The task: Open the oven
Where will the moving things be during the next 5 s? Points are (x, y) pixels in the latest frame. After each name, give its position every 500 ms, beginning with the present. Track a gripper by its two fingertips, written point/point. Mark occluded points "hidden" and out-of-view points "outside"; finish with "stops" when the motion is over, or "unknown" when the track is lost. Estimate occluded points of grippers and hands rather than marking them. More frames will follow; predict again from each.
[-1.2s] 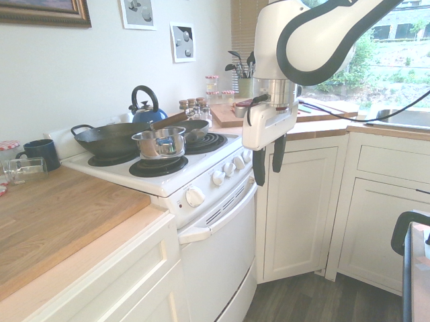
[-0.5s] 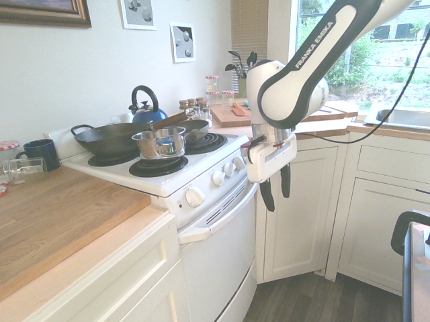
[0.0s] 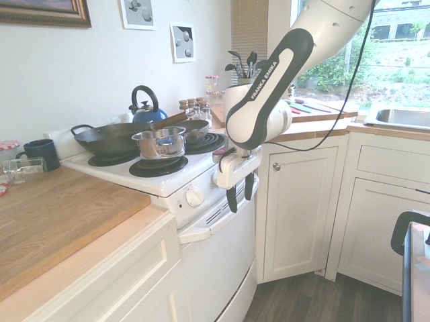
robot gripper: (234, 213)/(248, 200) (227, 211)/(239, 199) (225, 210)/(236, 198) (231, 210)/(242, 198) (236, 209)/(246, 198) (241, 207)/(249, 195) (240, 205)/(248, 193) (239, 202)/(248, 191) (245, 205)/(254, 194) stops

